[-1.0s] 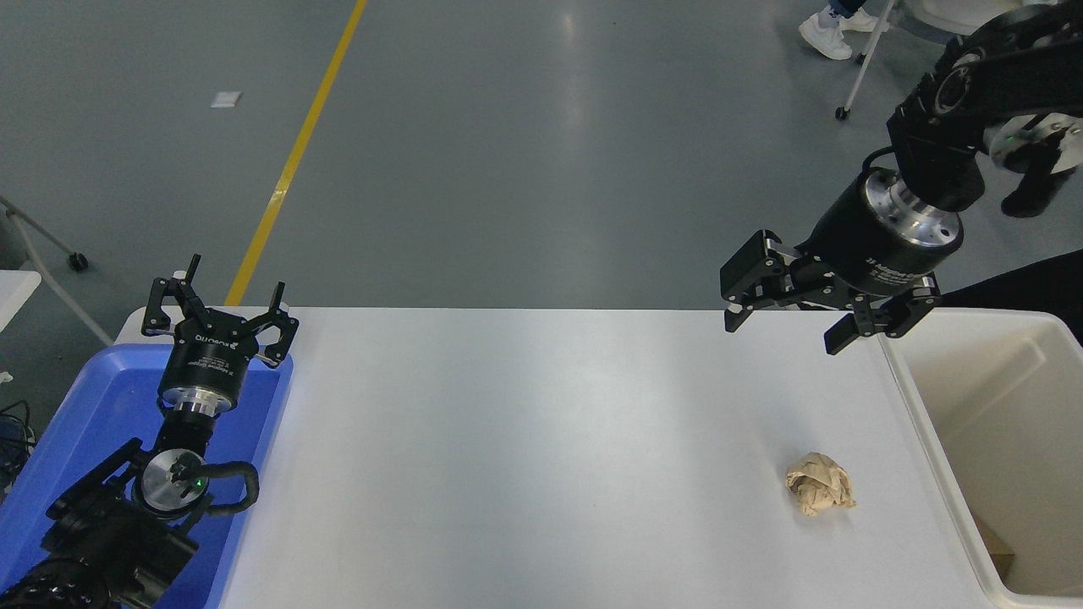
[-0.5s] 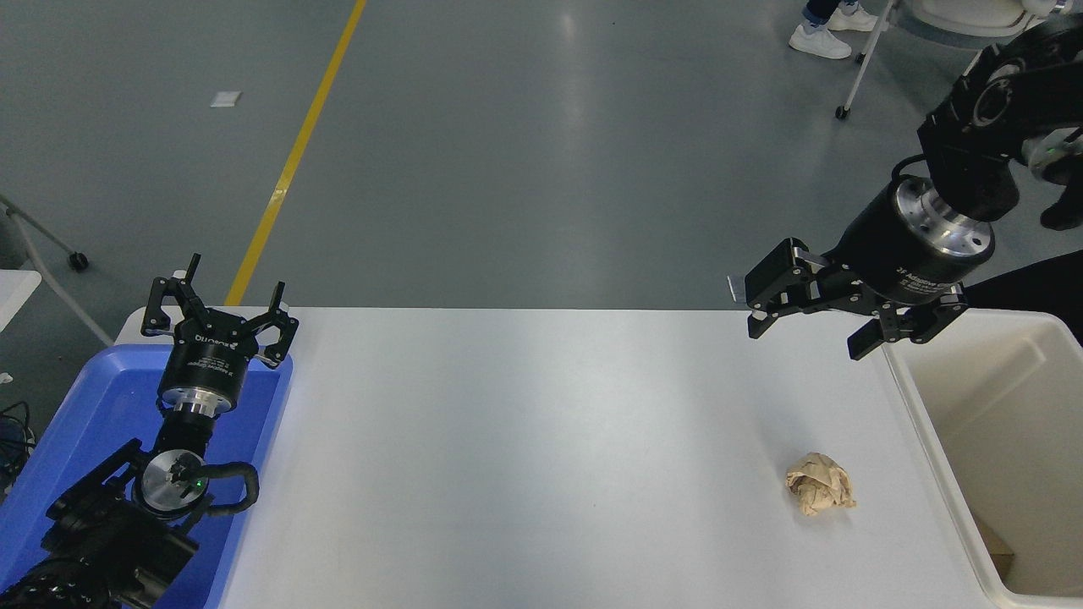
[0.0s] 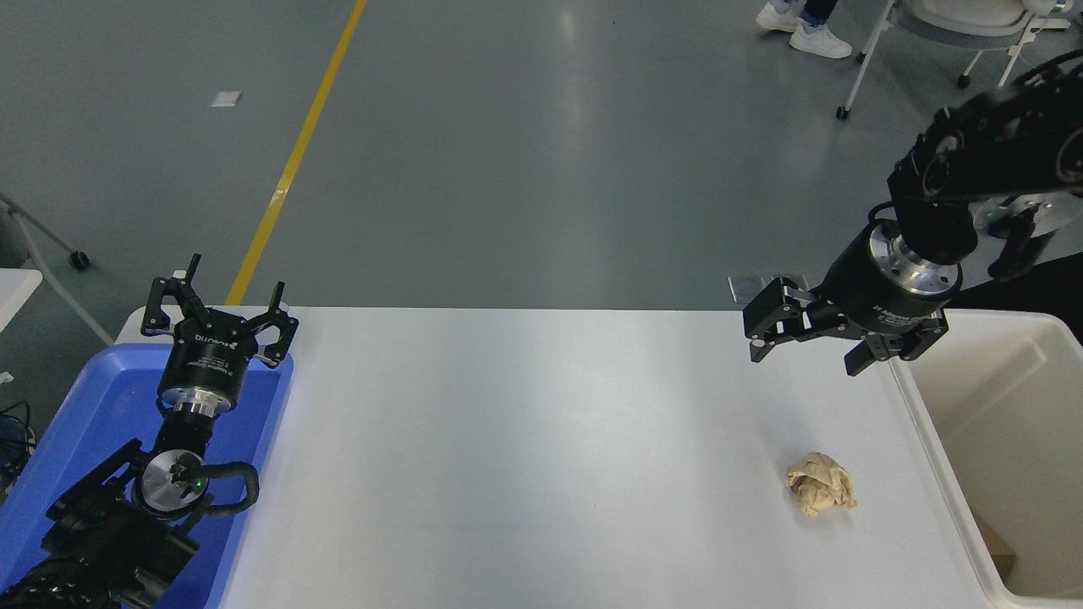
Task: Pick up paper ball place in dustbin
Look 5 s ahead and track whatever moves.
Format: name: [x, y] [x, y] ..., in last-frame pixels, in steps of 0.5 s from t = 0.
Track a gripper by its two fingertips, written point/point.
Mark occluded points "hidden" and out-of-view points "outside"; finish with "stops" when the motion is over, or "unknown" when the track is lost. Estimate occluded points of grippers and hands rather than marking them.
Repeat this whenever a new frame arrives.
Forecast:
crumpled brown paper ball: [821, 484] [821, 484] [821, 484] [819, 484] [877, 418] [926, 346] [968, 321] hidden hidden [1063, 478] [1009, 492]
robot's right gripper: [761, 358]/[849, 371] [785, 421]/[861, 419] [796, 473]/[864, 473] [819, 481]/[819, 481] [872, 425]/[872, 425] [928, 335]/[928, 335] [964, 319]/[964, 319] outside outside [1073, 476]/[1073, 476] [1020, 453]/outside

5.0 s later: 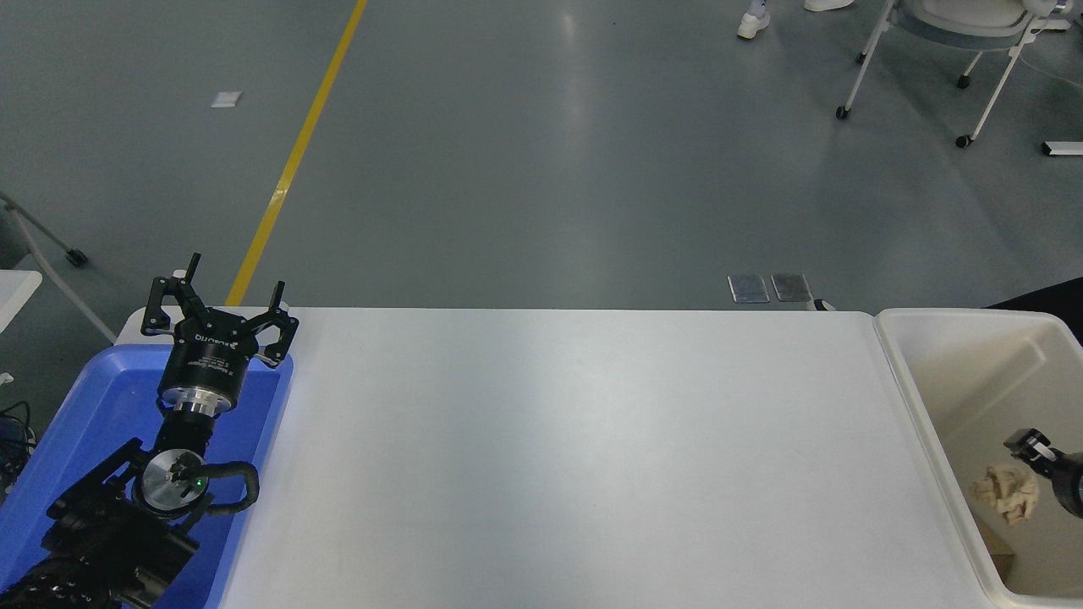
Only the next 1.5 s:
robot's right gripper: [1020, 453]/outside [965, 368]/[1035, 404] [822, 370]/[904, 383] [716, 367]/[809, 366]

